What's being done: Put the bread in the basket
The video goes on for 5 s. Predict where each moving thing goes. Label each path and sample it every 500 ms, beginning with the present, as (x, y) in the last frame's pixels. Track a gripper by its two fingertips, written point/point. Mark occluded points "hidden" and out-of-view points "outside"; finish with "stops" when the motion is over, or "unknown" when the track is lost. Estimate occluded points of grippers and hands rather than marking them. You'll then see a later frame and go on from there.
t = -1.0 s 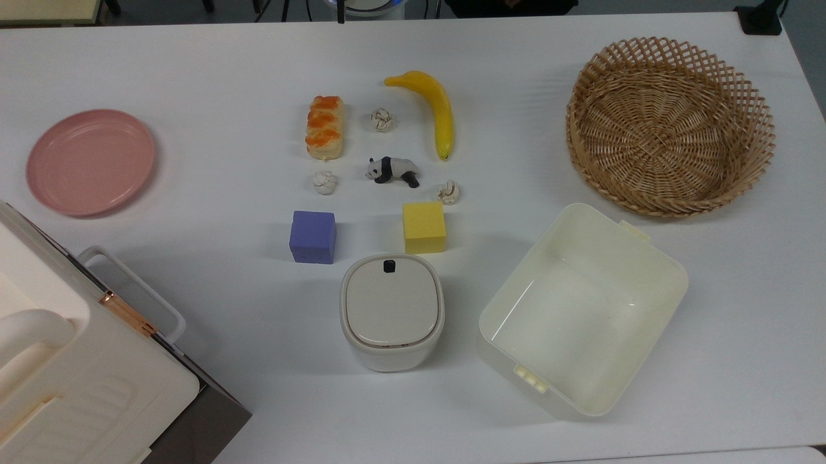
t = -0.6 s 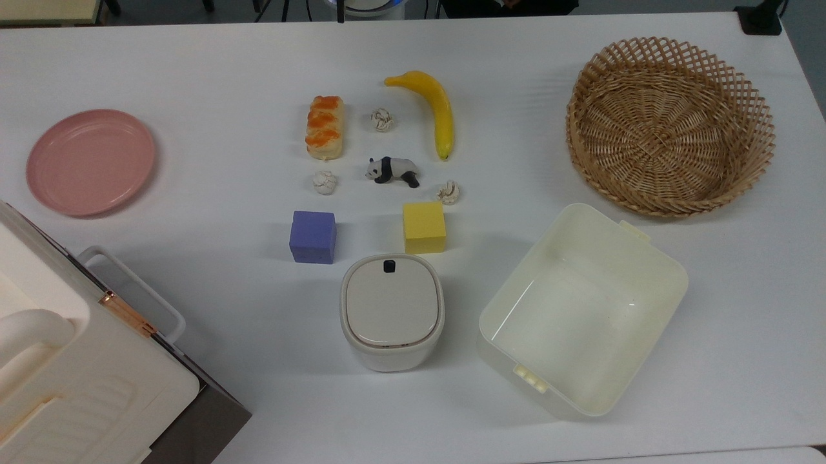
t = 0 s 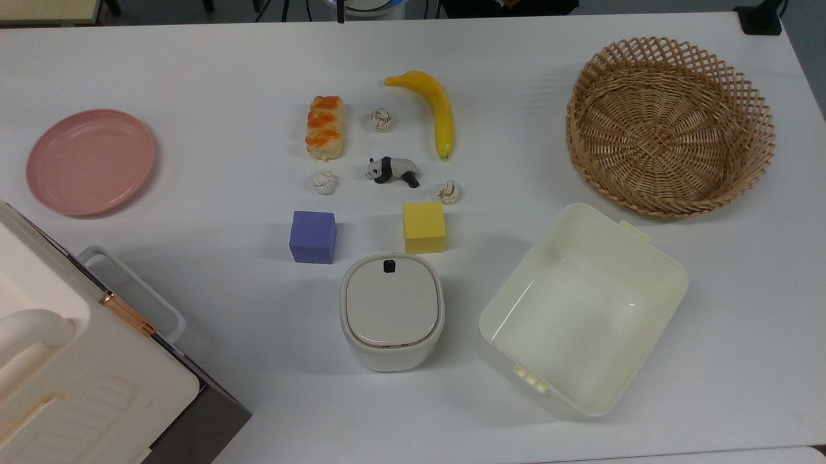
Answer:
black two-finger gripper: (257, 12)/(341, 22) (257, 12)/(341, 22) (257, 12)/(341, 22) (261, 15)/(344, 24) (269, 19)/(352, 27) (271, 19)/(352, 28) (277, 38)/(353, 47) (286, 92)/(353, 99) (296, 120)/(356, 125) (303, 126)/(349, 130) (305, 128)/(345, 132)

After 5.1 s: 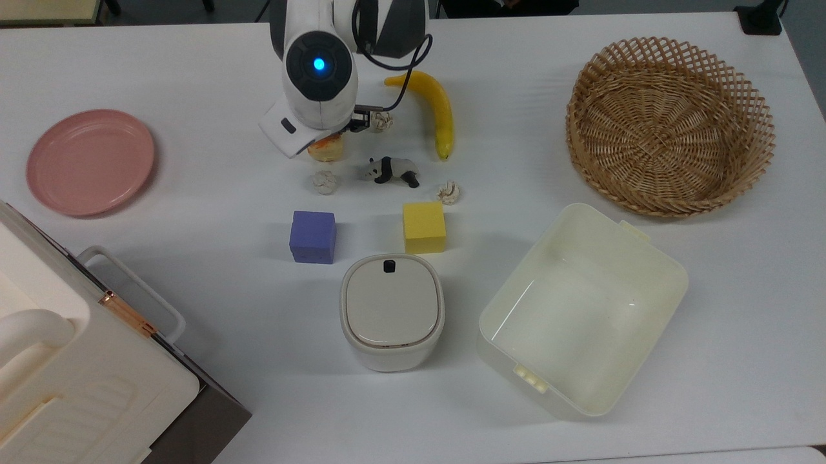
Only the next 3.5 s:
golden bread loaf: (325, 130) (375, 108) (499, 95) (620, 95) (618, 140) stops
black two-finger gripper: (305, 129)/(345, 133) (355, 106)/(394, 106) (482, 92)/(518, 85) (611, 71)/(651, 62) (604, 69)/(667, 65) (511, 75)/(583, 76) (368, 48)/(447, 53) (305, 10)/(388, 14)

